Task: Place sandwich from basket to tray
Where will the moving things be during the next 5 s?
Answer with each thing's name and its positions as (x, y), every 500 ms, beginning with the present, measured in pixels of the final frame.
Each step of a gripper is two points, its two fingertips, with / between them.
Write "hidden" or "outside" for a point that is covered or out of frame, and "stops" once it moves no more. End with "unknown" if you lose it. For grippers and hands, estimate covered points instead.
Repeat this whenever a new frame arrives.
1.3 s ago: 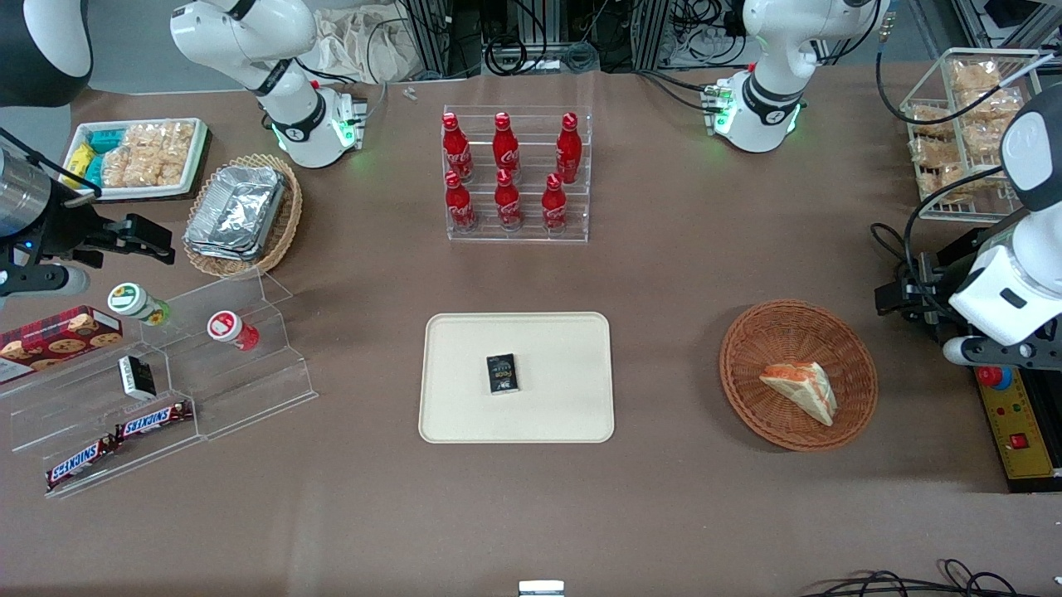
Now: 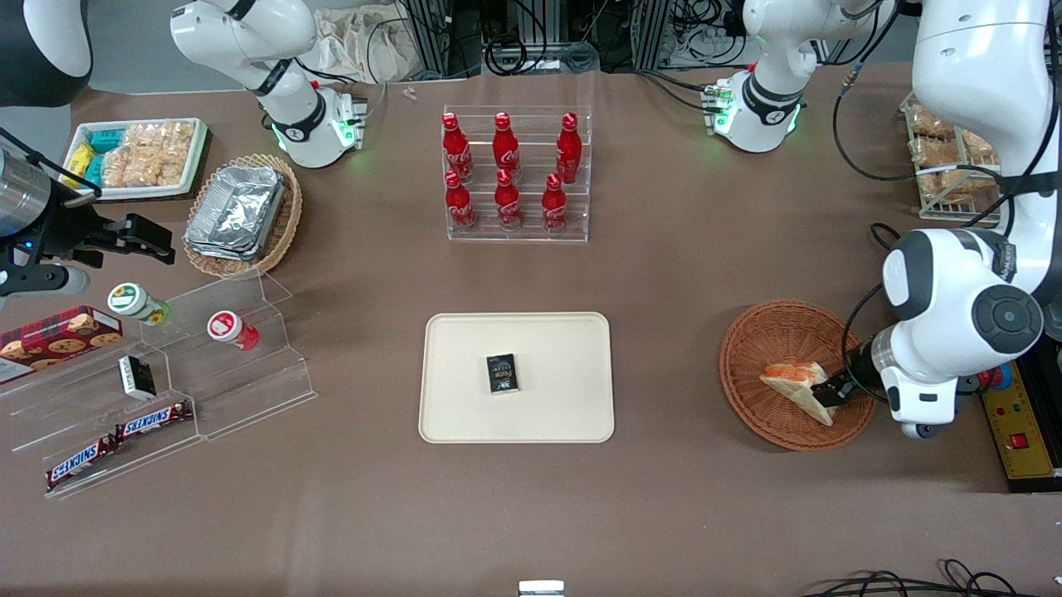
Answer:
triangular sandwich: (803, 390) (803, 390) (810, 385) (825, 374) (840, 364) (728, 374) (612, 387) (591, 391) (571, 395) stops
right gripper: (815, 386)/(825, 403) (801, 384)/(812, 401) (801, 376)/(812, 393) (818, 360)/(829, 378) (835, 343)/(846, 363) (721, 362)/(738, 373) (602, 384)/(626, 387) (579, 388)/(604, 390) (564, 388)/(590, 390) (682, 331)/(699, 340) (801, 273)/(809, 290)

